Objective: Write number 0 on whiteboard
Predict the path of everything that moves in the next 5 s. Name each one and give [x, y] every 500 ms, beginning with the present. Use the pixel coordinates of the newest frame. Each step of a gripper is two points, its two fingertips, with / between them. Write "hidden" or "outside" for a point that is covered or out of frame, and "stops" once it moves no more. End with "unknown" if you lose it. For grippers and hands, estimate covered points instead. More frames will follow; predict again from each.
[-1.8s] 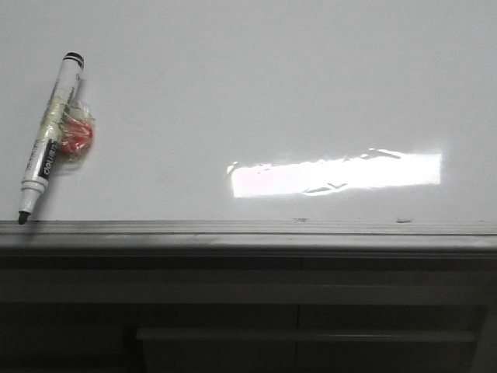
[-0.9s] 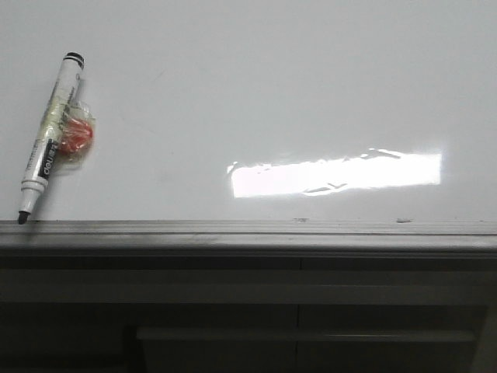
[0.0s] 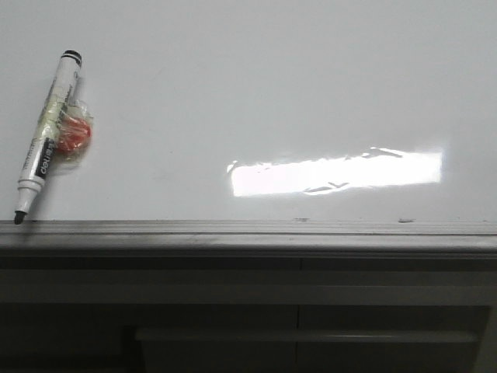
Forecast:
white marker with taped red magnet: [56, 133] [56, 133] [56, 133] [56, 133] [56, 133] [70, 124] [142, 81] [215, 38] [219, 37] [221, 41] [222, 23]
left gripper: outside outside outside outside outside [72, 183]/[58, 86] [114, 170]/[113, 97] [156, 156]/[169, 108] [158, 156]/[172, 110] [157, 152]/[170, 106] [159, 136]/[168, 88]
right gripper: outside outside outside outside outside outside outside outside [225, 17]/[291, 12] [213, 45]/[246, 43] [217, 35]/[238, 34]

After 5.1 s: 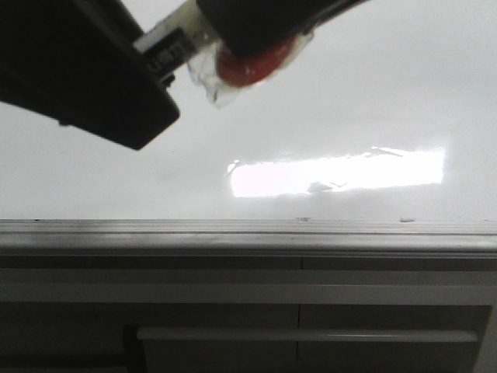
white marker with taped red magnet: [222, 19] [418, 11] [459, 3] [389, 14] [360, 31] [353, 40] [351, 66] [411, 70] [436, 35] [389, 13] [346, 22]
right gripper: [218, 31]/[239, 30] outside [458, 0]/[470, 0] [389, 14]/[400, 15] [355, 32]/[366, 33] [347, 41]/[358, 41] [345, 69]/[356, 68] [403, 77]/[414, 74] [431, 42]/[442, 39] [386, 15]/[397, 15] [340, 28]/[351, 27]

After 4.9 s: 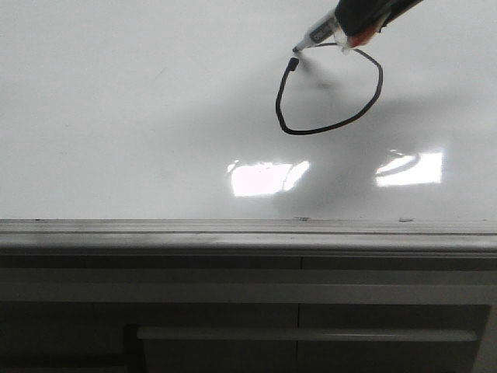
white marker with taped red magnet: [347, 19] [342, 37] hidden hidden hidden hidden hidden hidden hidden hidden hidden
right gripper: [342, 24]/[353, 23] [335, 42]/[346, 40] outside outside outside outside outside outside outside outside outside

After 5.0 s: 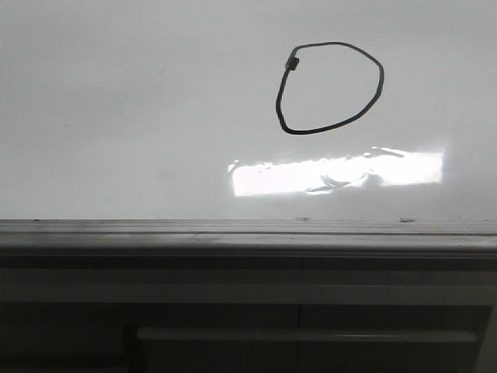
white marker with taped red magnet: hidden hidden [164, 38] [171, 47] [179, 55] [185, 66] stops
left gripper: outside outside [186, 81]/[157, 89] [194, 88]/[166, 97] [206, 87]/[172, 98] [220, 76]/[161, 93] [176, 22]/[89, 42] outside outside outside outside

